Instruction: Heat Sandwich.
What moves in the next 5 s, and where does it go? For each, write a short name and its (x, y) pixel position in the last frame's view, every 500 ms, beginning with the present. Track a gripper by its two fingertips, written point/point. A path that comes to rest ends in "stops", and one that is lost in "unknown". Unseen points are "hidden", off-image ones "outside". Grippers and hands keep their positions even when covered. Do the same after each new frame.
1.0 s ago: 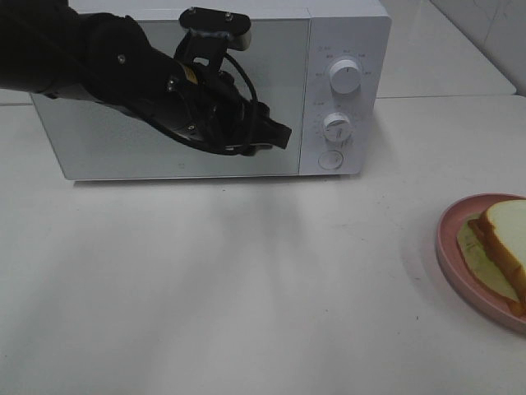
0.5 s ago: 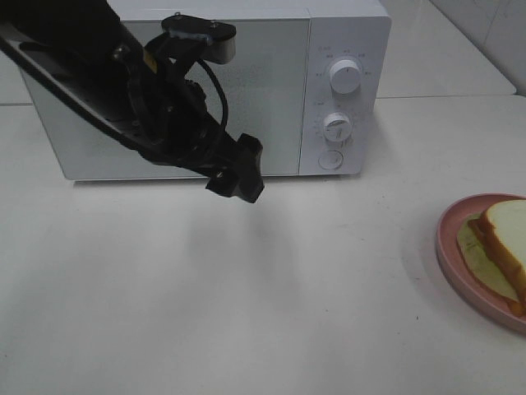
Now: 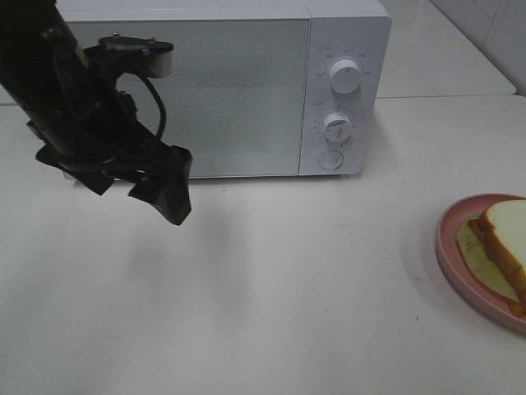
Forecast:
black robot gripper: (177, 223)/(187, 213) (59, 170)/(70, 159) outside outside outside outside outside outside outside outside outside

